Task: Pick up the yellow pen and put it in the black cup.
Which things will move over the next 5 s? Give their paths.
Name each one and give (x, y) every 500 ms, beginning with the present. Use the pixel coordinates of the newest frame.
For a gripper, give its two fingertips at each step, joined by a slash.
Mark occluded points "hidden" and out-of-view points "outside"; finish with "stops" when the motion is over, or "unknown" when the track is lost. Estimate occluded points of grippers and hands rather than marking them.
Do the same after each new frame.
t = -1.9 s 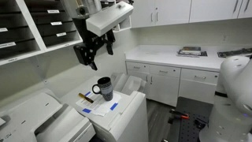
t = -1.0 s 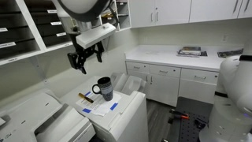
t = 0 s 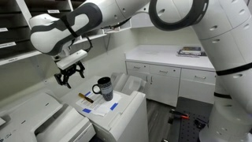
gripper: (82, 78)/(70, 87) (86, 80)/(74, 88) (90, 85)/(80, 93) (94, 91)/(85, 99) (96, 96)/(87, 104) (94, 94)/(86, 101) (93, 94)/(85, 102) (90, 95)/(86, 99) (89, 94)/(88, 95) (92, 93)/(88, 97) (93, 93)/(87, 99)

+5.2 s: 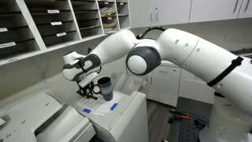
yellow pen: (89, 97) (87, 95) (80, 88) (77, 81) (82, 77) (90, 71) (87, 72) (85, 71) (86, 69) (87, 68) (90, 68)
gripper: (92, 94)/(88, 98) (91, 95)/(89, 97) (83, 89)/(81, 90) (79, 82)/(77, 83) (83, 78)/(81, 80) (92, 72)/(88, 73) (88, 73)/(84, 73) (87, 72)/(82, 71) (83, 66)/(80, 64) (86, 69)/(84, 67) (91, 70)/(89, 68)

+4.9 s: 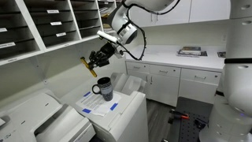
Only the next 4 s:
yellow pen: (89, 67) (94, 69) (98, 68) (98, 68) (101, 68) (102, 66) (101, 68) (101, 71) (105, 81)
gripper: (90, 69)/(87, 68) (94, 71)/(92, 69) (98, 70)/(96, 68) (98, 70)/(96, 68) (101, 69)/(99, 67) (102, 67)/(101, 66) (101, 70)/(100, 69) (101, 73)/(100, 72) (102, 72)/(99, 69)

